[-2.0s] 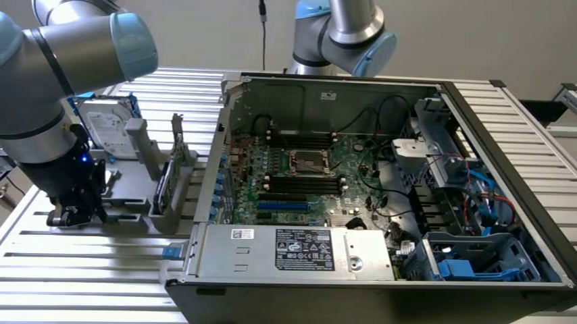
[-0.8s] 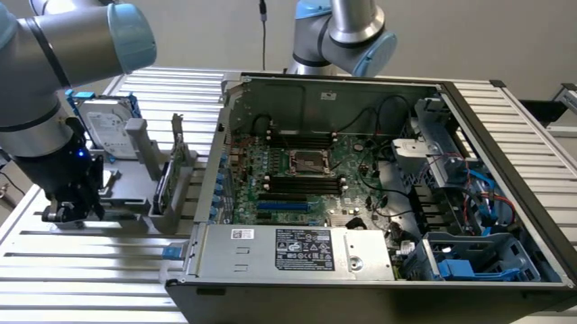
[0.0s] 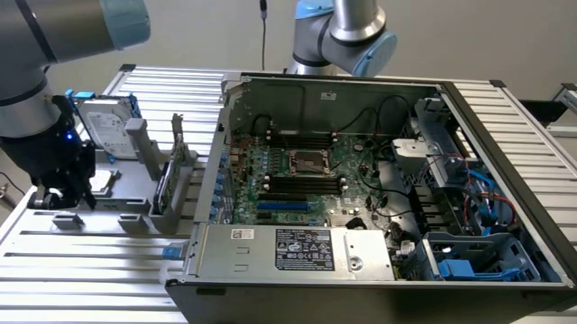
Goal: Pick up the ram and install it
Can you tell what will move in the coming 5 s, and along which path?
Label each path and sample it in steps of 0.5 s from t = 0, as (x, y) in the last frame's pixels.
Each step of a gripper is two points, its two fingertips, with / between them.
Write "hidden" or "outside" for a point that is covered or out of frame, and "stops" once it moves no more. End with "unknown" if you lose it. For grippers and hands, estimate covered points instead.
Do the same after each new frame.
green RAM stick: (86, 204) (82, 197) (83, 188) (88, 177) (94, 167) (99, 156) (106, 145) (115, 132) (125, 116) (141, 107) (159, 102)
gripper: (88, 205)/(87, 207) (83, 197)/(82, 199) (84, 188)/(83, 190) (89, 178)/(88, 180) (95, 167)/(94, 169) (102, 156)/(101, 158) (110, 143)/(109, 145) (119, 130)/(118, 132) (130, 115)/(129, 117) (145, 104)/(144, 105) (164, 99)/(163, 101)

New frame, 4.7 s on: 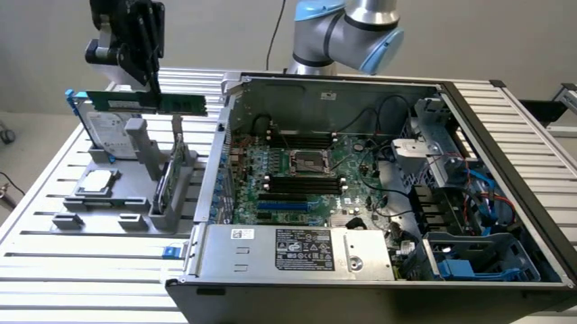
green RAM stick: (148, 103) (167, 101) (186, 98) (205, 95) (225, 94) (244, 95) (262, 96) (277, 97) (289, 100) (299, 103) (307, 107)
gripper: (153, 101)/(152, 103) (172, 98)/(171, 100) (191, 96)/(190, 98) (209, 94)/(209, 96) (229, 92)/(228, 94) (248, 92)/(247, 94) (266, 95)/(266, 96) (279, 96)/(279, 98) (292, 98)/(292, 100) (302, 101)/(302, 103) (310, 105)/(311, 107)

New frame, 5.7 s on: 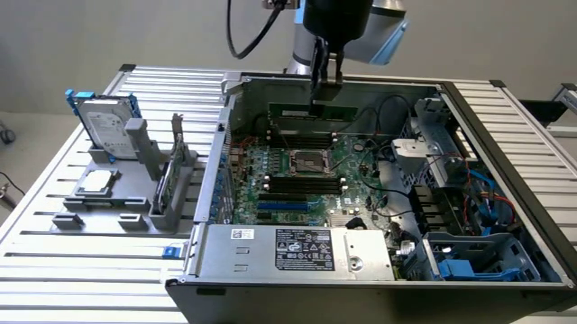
green RAM stick: (313, 112) (314, 116) (316, 120) (315, 121) (315, 122) (315, 123) (315, 124) (313, 126) (312, 130) (310, 134) (309, 139)
gripper: (315, 111)/(315, 112) (316, 115)/(316, 116) (317, 119)/(317, 120) (316, 122)/(317, 124) (316, 123)/(317, 124) (316, 123)/(317, 124) (316, 123)/(317, 124) (316, 124)/(316, 126) (312, 128)/(313, 130) (311, 133)/(311, 134) (311, 137)/(311, 139)

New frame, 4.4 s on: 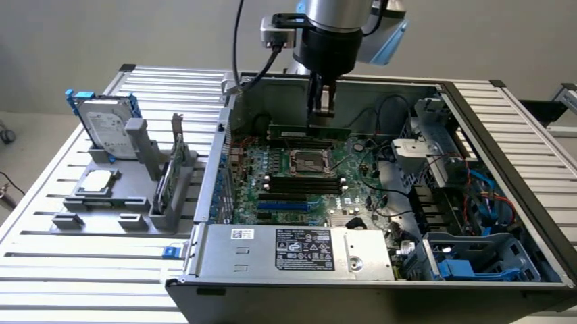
green RAM stick: (310, 133) (309, 138) (308, 143) (308, 148) (307, 152) (307, 157) (307, 162) (307, 166) (307, 171) stops
gripper: (311, 132)/(312, 133) (311, 136)/(311, 138) (310, 141)/(310, 142) (310, 145)/(310, 147) (309, 150)/(309, 152) (309, 155)/(309, 156) (309, 159)/(309, 161) (309, 164)/(309, 166) (310, 169)/(310, 170) (310, 172)/(310, 174) (309, 174)/(309, 176)

